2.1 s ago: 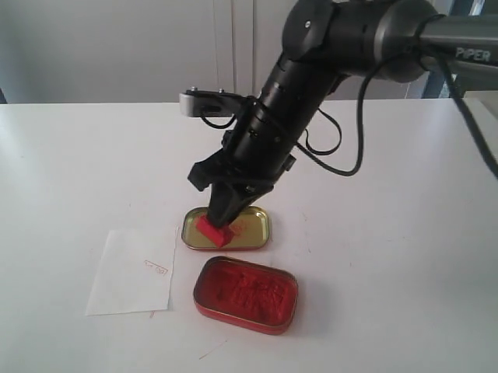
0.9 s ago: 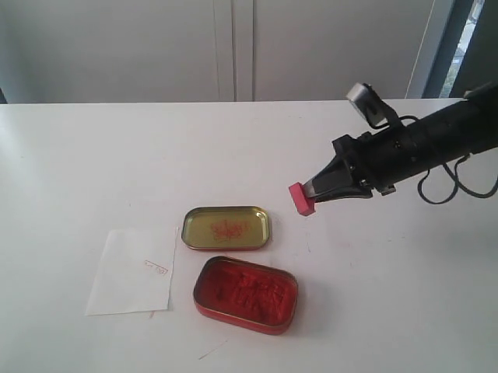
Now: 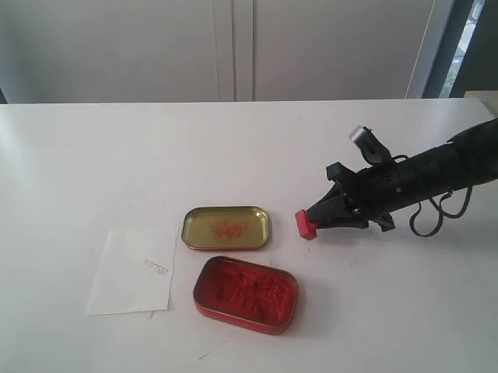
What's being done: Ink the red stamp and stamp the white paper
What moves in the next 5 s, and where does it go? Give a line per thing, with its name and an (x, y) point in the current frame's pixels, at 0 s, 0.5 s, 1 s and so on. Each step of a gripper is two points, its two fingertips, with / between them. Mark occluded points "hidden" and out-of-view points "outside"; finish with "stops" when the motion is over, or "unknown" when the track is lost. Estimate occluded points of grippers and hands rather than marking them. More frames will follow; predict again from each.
robot's right gripper: (303, 214)/(308, 219) (311, 225)/(325, 235) (348, 212)/(363, 223) (377, 182)/(377, 182) (434, 170)/(434, 170) (479, 162)/(479, 162) outside outside outside outside outside

